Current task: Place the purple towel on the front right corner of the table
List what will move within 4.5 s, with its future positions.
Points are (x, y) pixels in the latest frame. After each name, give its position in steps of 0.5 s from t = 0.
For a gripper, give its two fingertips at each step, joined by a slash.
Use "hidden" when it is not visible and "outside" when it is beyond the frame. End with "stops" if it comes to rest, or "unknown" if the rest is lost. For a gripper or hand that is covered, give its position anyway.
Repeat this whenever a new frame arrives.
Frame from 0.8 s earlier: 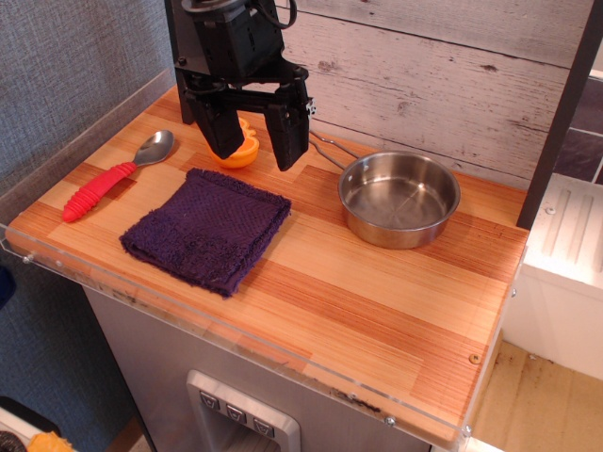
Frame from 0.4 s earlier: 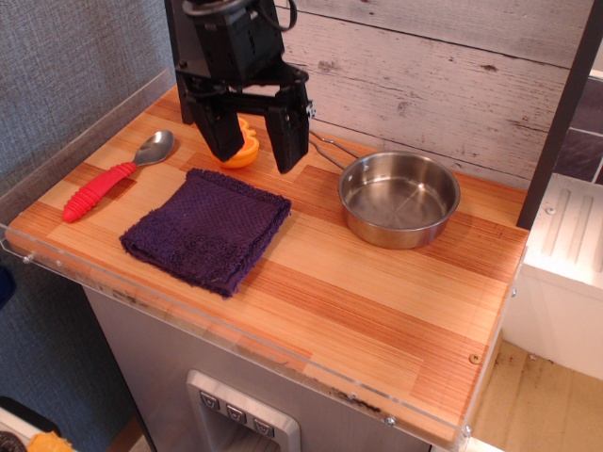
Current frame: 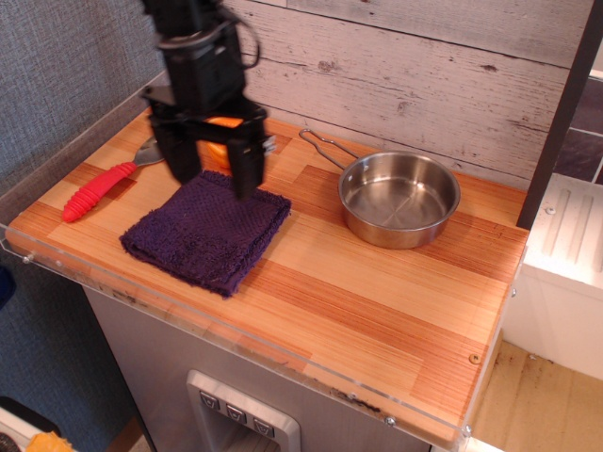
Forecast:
purple towel: (207, 231) (207, 231) (207, 231) (207, 231) (209, 232) (269, 251) (362, 303) (401, 337) stops
small steel pan: (393, 196) (393, 196) (393, 196) (393, 196) (393, 196) (399, 194) (408, 188) stops
black robot gripper: (187, 182)/(243, 197) (174, 208)/(228, 231) (181, 209)/(231, 237) (188, 214)/(236, 242) (192, 224)/(240, 250) (250, 241)/(302, 269) (341, 287)/(404, 321) (378, 323)/(455, 359) (367, 257)/(449, 290) (327, 215)/(408, 244)

